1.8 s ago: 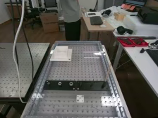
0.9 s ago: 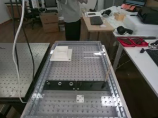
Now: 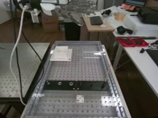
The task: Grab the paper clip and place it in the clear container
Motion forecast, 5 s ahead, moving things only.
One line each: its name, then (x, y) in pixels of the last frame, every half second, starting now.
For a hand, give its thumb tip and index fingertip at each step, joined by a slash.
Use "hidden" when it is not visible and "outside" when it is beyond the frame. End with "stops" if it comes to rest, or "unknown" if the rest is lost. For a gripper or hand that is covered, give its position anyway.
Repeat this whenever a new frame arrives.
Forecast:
five-fingered robot hand: (82, 25)/(94, 14) (80, 44)/(93, 35) (78, 67)/(91, 59) (75, 89)/(88, 84) (75, 110)/(88, 106) (81, 117)/(95, 115) (86, 117)/(103, 117) (88, 117)/(105, 117) (88, 117)/(105, 117) (88, 117)/(105, 117) (89, 117)/(106, 116)
human hand in black glove on the left: outside outside outside outside (82, 17)/(86, 15) (84, 19)/(88, 18) (86, 22)/(90, 21) (86, 23)/(90, 22) (86, 24)/(89, 23) (86, 25)/(89, 23) (87, 25)/(90, 24)

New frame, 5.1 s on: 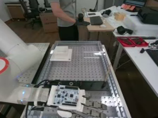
five-fingered robot hand: (89, 117)/(106, 116) (90, 117)/(106, 116) (91, 117)/(106, 115) (93, 117)/(107, 114) (96, 108)/(107, 99) (94, 73)/(101, 62) (92, 47)/(98, 36) (96, 41)/(100, 32) (100, 45)/(104, 39) (103, 53)/(107, 49) (101, 57)/(106, 52)
human hand in black glove on the left: (87, 26)/(90, 24) (87, 26)/(90, 24) (87, 26)/(90, 24) (87, 24)/(90, 23) (86, 16)/(88, 13) (83, 7)/(86, 5) (83, 4)/(86, 2) (85, 5)/(88, 3) (87, 9)/(90, 8) (92, 12)/(96, 11) (92, 12)/(96, 11)

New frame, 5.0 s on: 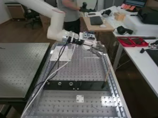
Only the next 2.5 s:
five-fingered robot hand: (101, 57)/(106, 52) (94, 52)/(101, 46) (87, 46)/(97, 39) (80, 41)/(92, 33) (80, 41)/(92, 32) (80, 40)/(92, 31)

